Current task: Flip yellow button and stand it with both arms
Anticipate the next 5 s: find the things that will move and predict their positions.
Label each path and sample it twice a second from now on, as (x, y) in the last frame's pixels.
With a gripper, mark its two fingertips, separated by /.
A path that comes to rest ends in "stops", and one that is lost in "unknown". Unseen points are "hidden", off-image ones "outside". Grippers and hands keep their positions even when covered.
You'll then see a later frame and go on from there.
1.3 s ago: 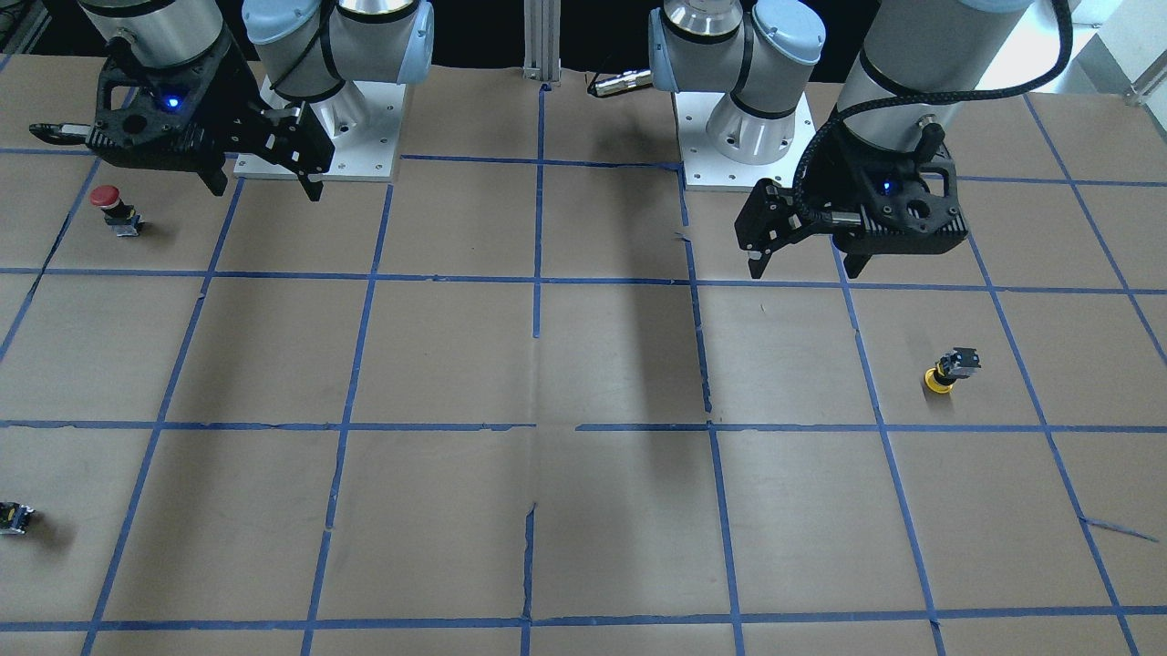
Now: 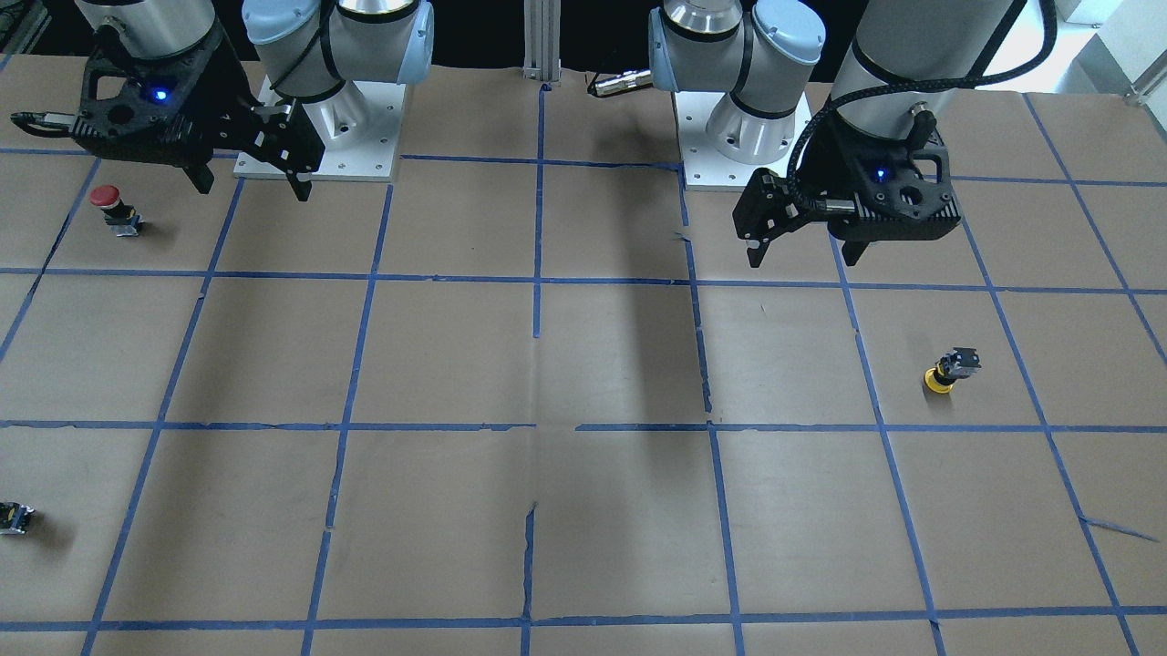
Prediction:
robot's left gripper: (842, 262)/(755, 263) (842, 263)/(755, 264) (845, 266)/(758, 269) (847, 267)/(761, 270) (894, 257)/(812, 265) (1025, 275)/(954, 285) (1064, 321)/(998, 322) (1029, 343)/(968, 341) (996, 358)/(938, 353) (990, 363)/(933, 359) (978, 364)/(941, 363)

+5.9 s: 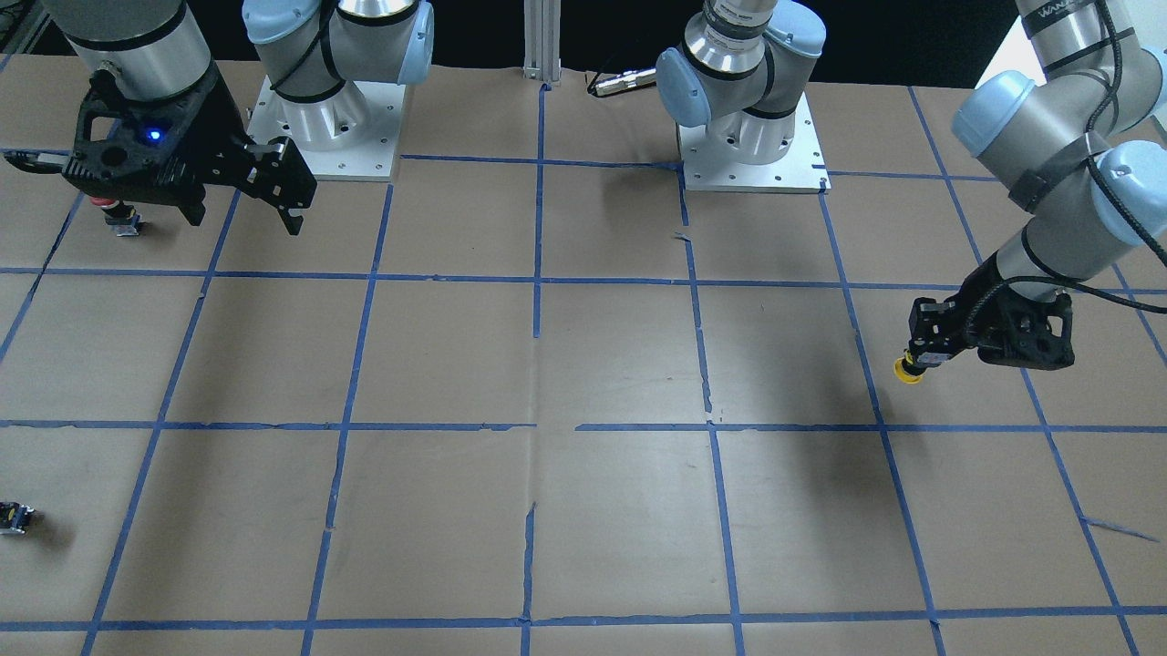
yellow push button: (919, 361) (788, 370) (662, 380) (558, 386) (530, 378) (508, 344) (491, 289) (474, 235) (478, 218) (481, 201) (483, 193)
robot's left gripper: (938, 354)/(909, 351) (823, 362)/(794, 357) (665, 386)/(634, 381) (573, 377)/(543, 375) (543, 368)/(512, 365) (537, 344)/(506, 336) (509, 304)/(487, 289) (497, 238)/(490, 217) (505, 208)/(505, 183) stops
robot's right gripper: (293, 230)/(204, 221) (316, 273)/(241, 252) (362, 283)/(313, 248) (331, 277)/(302, 231) (323, 281)/(297, 234) (305, 286)/(281, 239) (291, 291)/(283, 241) (318, 297)/(322, 238) (389, 276)/(384, 215) (417, 241)/(411, 183) (443, 230)/(436, 174)

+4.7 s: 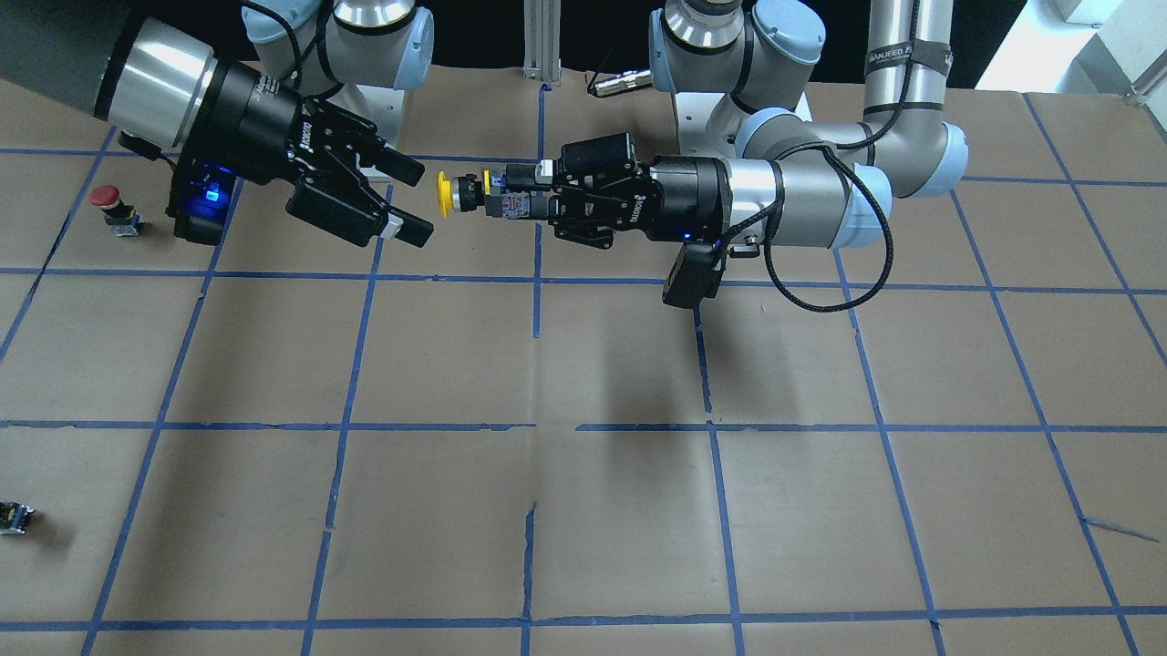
yellow push button: (483, 193) (483, 192) (483, 191) (483, 191) (482, 191) (480, 191) (413, 212) (318, 241) (223, 270) (159, 297) (112, 324)
robot's left gripper: (503, 204)/(502, 179) (503, 203)/(503, 177) (504, 201)/(503, 175) (504, 200)/(504, 175) (504, 199)/(503, 174) (507, 207)/(507, 170) (529, 223)/(531, 168) (585, 302)/(584, 257) (648, 375)/(640, 357) (709, 334)/(674, 339) (810, 255)/(750, 274)
robot's right gripper: (428, 234)/(421, 178) (453, 231)/(444, 175) (461, 225)/(454, 180) (464, 216)/(458, 183) (464, 211)/(460, 185) (462, 213)/(458, 187) (434, 228)/(431, 201) (324, 270)/(320, 244) (213, 293)/(197, 269) (117, 318)/(105, 289) (77, 340)/(68, 310)

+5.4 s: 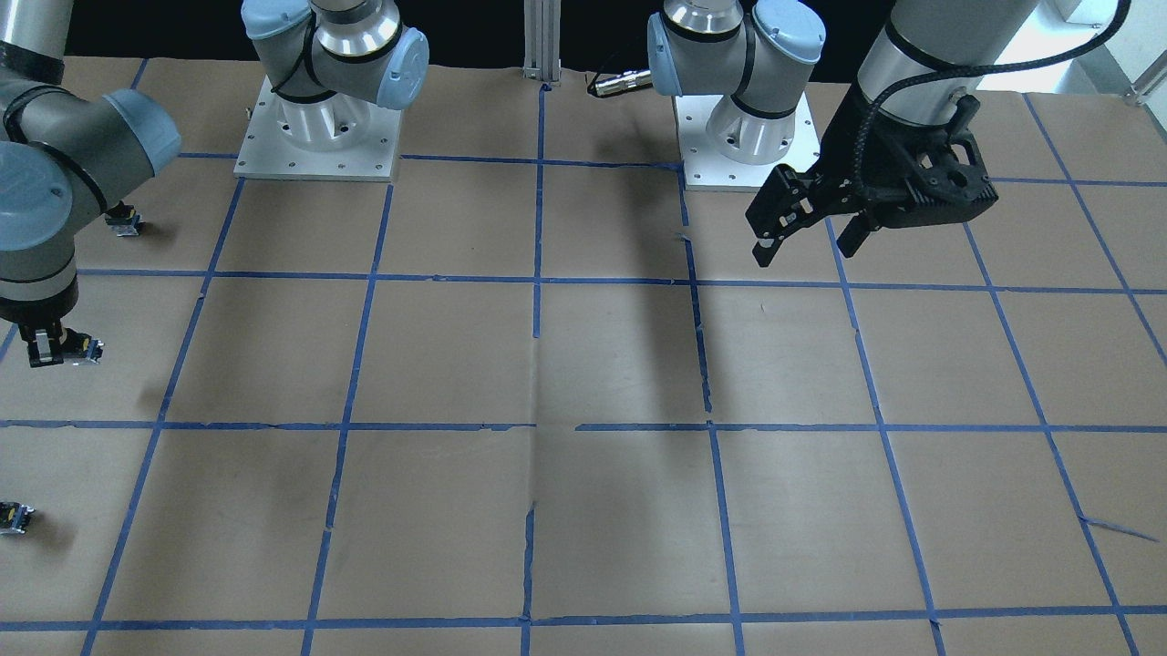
robot's left gripper: (839, 254)/(762, 262) (853, 270)/(765, 269) (859, 270)/(771, 268) (863, 260)/(773, 258) (872, 256)/(781, 256) stops
robot's right gripper: (47, 353)/(42, 323) (36, 366)/(34, 337) (40, 365)/(38, 336) (41, 361)/(40, 331) (37, 373)/(33, 312) (14, 375)/(2, 309) (7, 373)/outside (49, 338)/(3, 281) (108, 293)/(47, 249) (184, 262)/(104, 234) (242, 210)/(154, 194)

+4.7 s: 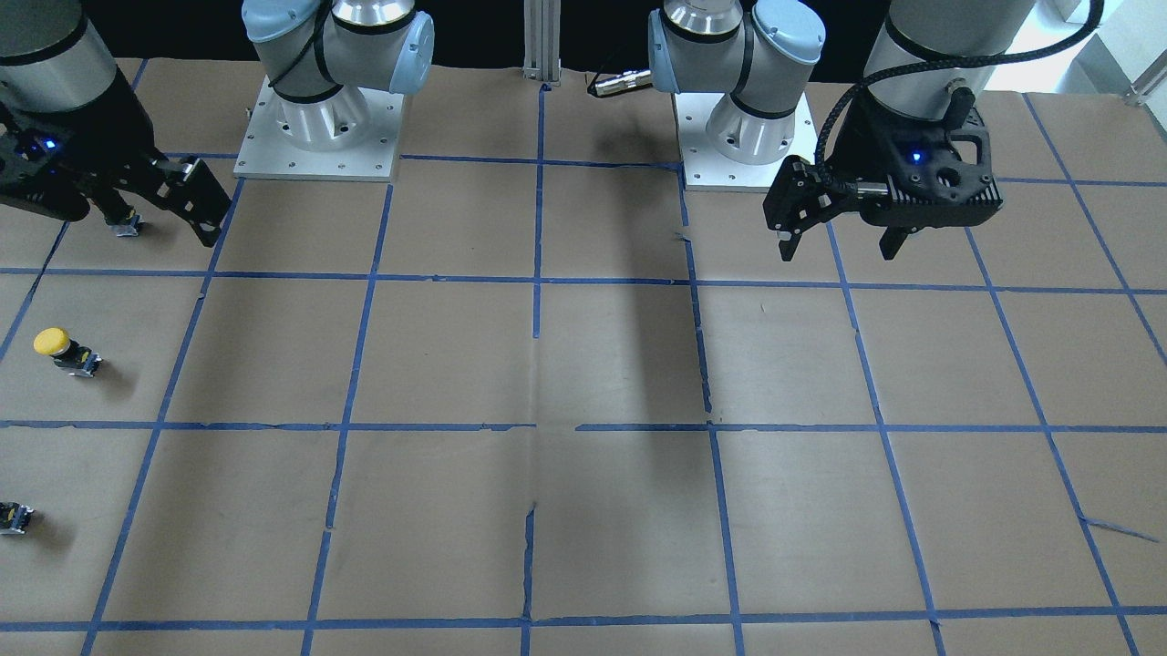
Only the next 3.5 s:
robot's right gripper: (211, 241)/(125, 218) (267, 180)/(179, 169) (279, 141)/(193, 131) (291, 143)/(207, 134) (294, 171)/(209, 163) (323, 206)/(234, 202) (326, 213)/(237, 207) (309, 212)/(221, 204)

